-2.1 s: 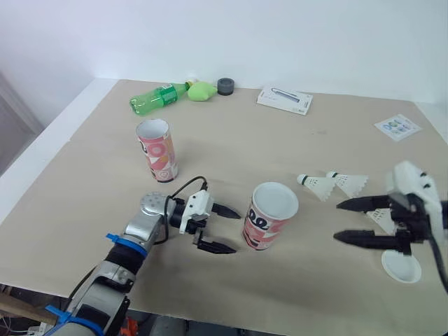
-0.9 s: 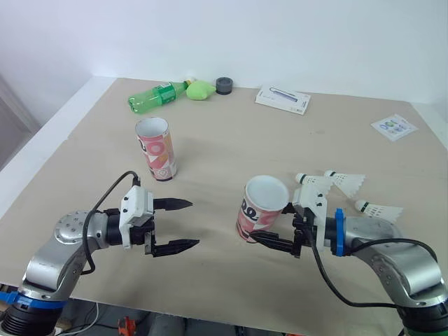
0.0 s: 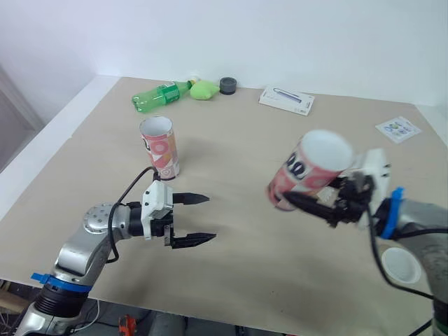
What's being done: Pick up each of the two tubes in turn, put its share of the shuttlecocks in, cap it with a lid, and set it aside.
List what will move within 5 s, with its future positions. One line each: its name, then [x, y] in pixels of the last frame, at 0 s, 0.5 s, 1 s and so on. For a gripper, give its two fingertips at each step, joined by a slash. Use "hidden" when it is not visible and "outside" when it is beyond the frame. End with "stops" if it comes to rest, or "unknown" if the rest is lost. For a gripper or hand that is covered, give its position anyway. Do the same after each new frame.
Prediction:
pink patterned tube with white cap: [309, 170] [434, 168] [445, 205] [443, 204] [442, 203] [439, 199] [436, 195] [435, 196] [438, 205] stops
pink patterned tube: [160, 148] [158, 149] [153, 150] [153, 150] [153, 151] [151, 151] [150, 152] [152, 151] [158, 148] stops
white shuttlecock: [319, 186] [317, 184] [313, 182] [313, 182] [313, 182] [312, 181] [311, 181] [312, 182] [316, 184] stops
white shuttlecock: hidden [383, 213] [378, 210] [377, 209] [376, 209] [376, 209] [375, 208] [376, 209] [381, 213] stops
white round lid: [401, 265] [399, 262] [397, 257] [395, 256] [394, 255] [394, 255] [394, 255] [394, 255] hidden hidden hidden
left gripper: [210, 199]/[217, 234] [247, 179]/[255, 213] [262, 176]/[269, 209] [258, 177]/[265, 210] [254, 176]/[261, 208] [247, 177]/[255, 208] [240, 177]/[248, 208] [208, 185]/[222, 210] [148, 200]/[174, 213] [137, 180]/[163, 189] [145, 160]/[172, 169]
right gripper: [298, 170]/[281, 194] [430, 147]/[419, 166] [446, 182]/[436, 198] [442, 180]/[428, 197] [441, 182]/[425, 198] [435, 194]/[413, 203] [430, 205]/[401, 209] [380, 203]/[351, 210] [279, 184]/[260, 205] [272, 188]/[254, 209] [276, 188]/[256, 208]

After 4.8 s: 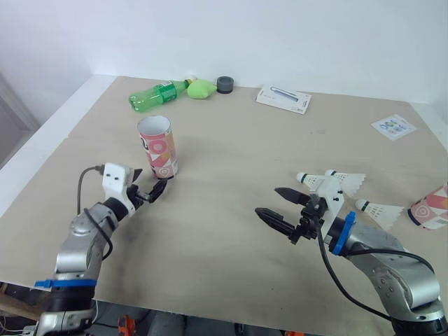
pink patterned tube: [158, 148] [156, 146] [157, 146] [158, 145] [171, 149] [204, 181] [227, 191] [230, 191] stops
white shuttlecock: [316, 184] [316, 184] [316, 184] [316, 184] [316, 184] [319, 185] [320, 185] [319, 183] [313, 170] [295, 164] [263, 173]
left gripper: [142, 169]/[168, 178] [148, 150]/[176, 158] [149, 145]/[178, 151] [150, 145]/[179, 151] [164, 147]/[188, 159] [202, 175]/[208, 201] [224, 186]/[228, 215] [228, 185]/[232, 215] stops
right gripper: [274, 189]/[255, 209] [279, 186]/[258, 206] [279, 184]/[258, 204] [279, 183]/[258, 203] [292, 177]/[270, 197] [336, 194]/[310, 211] [342, 196]/[315, 208] [318, 186]/[304, 191] [308, 175]/[301, 178] [293, 170]/[289, 175] [266, 176]/[265, 188]

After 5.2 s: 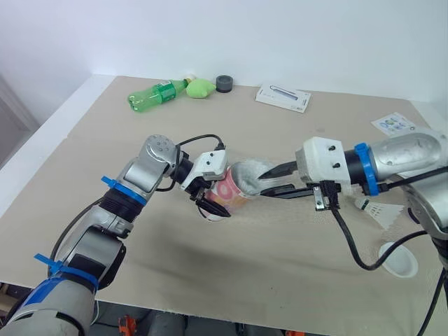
pink patterned tube: [232, 190] [244, 193] [249, 199] stops
white shuttlecock: [381, 213] [389, 218] [384, 213] [386, 213] [388, 212] [358, 187] [315, 166] [285, 177] [260, 186] stops
white shuttlecock: hidden [354, 184] [350, 181] [350, 181] [350, 181] [350, 181] [350, 181] [350, 181] [349, 181] [346, 178] [338, 173]
white round lid: [399, 260] [405, 267] [402, 262] [402, 262] [402, 262] [403, 263] [404, 264] [403, 263] [401, 261] [400, 257] [400, 257]
left gripper: [230, 186]/[231, 216] [242, 188]/[242, 218] [246, 194]/[246, 225] [246, 194]/[246, 225] [246, 194]/[246, 225] [247, 194]/[247, 225] [248, 194]/[248, 224] [247, 193]/[248, 224] stops
right gripper: [258, 178]/[260, 193] [311, 165]/[307, 188] [417, 228]/[401, 238] [405, 223]/[393, 230] [393, 218]/[384, 223] [358, 194]/[352, 199] [322, 170]/[319, 182] [308, 167]/[308, 189] [312, 170]/[310, 197] [365, 193]/[350, 202] [348, 183]/[338, 189]

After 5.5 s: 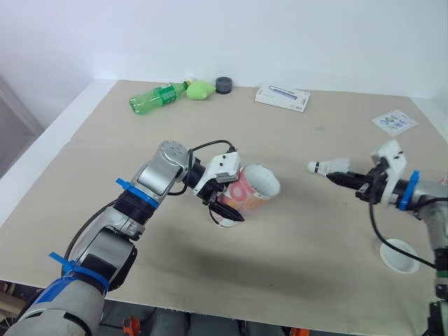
pink patterned tube with white cap: [439, 203] [439, 203] [439, 203] [439, 203] hidden [439, 203] [439, 203] [439, 203] [443, 206] hidden [434, 194]
pink patterned tube: [246, 195] [246, 195] [246, 195] [246, 195] [246, 195] [246, 195] [246, 195] [247, 194] [265, 202] [271, 220] [270, 222]
white shuttlecock: [330, 167] [303, 173] [276, 179] [260, 182] [259, 182] hidden [258, 183] [260, 183] [272, 188] [275, 210] [275, 210]
left gripper: [244, 190]/[245, 220] [245, 190]/[245, 220] [245, 190]/[246, 220] [245, 190]/[246, 220] [245, 190]/[246, 220] [245, 190]/[245, 220] [245, 190]/[246, 220] [246, 190]/[247, 220] [266, 198]/[268, 231] [272, 215]/[275, 248] [272, 216]/[274, 250]
right gripper: [330, 172]/[326, 176] [315, 164]/[314, 181] [299, 157]/[302, 185] [281, 160]/[286, 188] [261, 180]/[263, 188] [245, 192]/[247, 195] [249, 186]/[251, 190] [262, 171]/[264, 175] [310, 154]/[309, 160] [384, 206]/[376, 230] [416, 225]/[406, 247]

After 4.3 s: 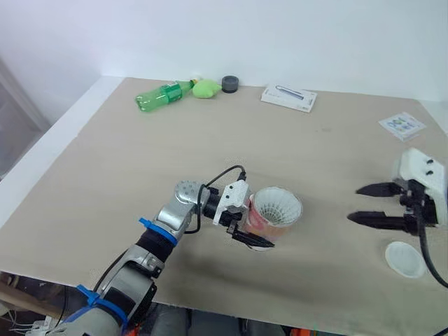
pink patterned tube with white cap: hidden [436, 197] [431, 190] [431, 188] [434, 191] [438, 196] [436, 196] [435, 196] [433, 195] stops
pink patterned tube: [271, 218] [272, 223] [269, 220] [267, 212] [268, 210] [272, 211] stops
white shuttlecock: [275, 208] [276, 212] [274, 208] [272, 200] [274, 198] [277, 199] hidden hidden hidden hidden hidden
white round lid: [405, 260] [397, 252] [393, 248] [383, 239] [354, 219] [313, 193] [287, 193] [284, 193] stops
left gripper: [272, 213]/[275, 246] [273, 218]/[276, 251] [270, 214]/[272, 247] [268, 206]/[271, 238] [270, 204]/[274, 236] [275, 205]/[278, 238] [276, 205]/[279, 236] stops
right gripper: [355, 192]/[346, 217] [428, 226]/[419, 250] [396, 223]/[386, 242] [384, 221]/[379, 229] [350, 202]/[348, 206] [301, 172]/[302, 177] [270, 174]/[272, 179] [268, 176]/[270, 180] [268, 175]/[271, 179] [268, 174]/[270, 179] [265, 165]/[273, 181]

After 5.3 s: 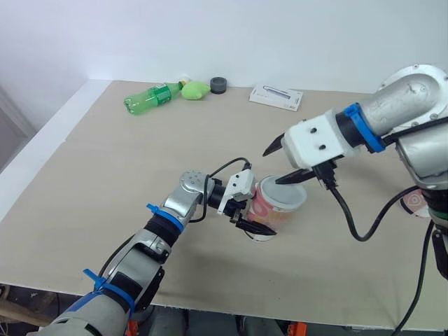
right gripper: [262, 155]/[275, 182] [274, 146]/[281, 167] [281, 180]/[284, 187] [283, 188]/[285, 193] [283, 195]/[285, 200] [279, 196]/[282, 200] [276, 194]/[279, 198] [274, 192]/[277, 196] [272, 190]/[275, 195] [272, 193]/[274, 198] [273, 195]/[276, 200]

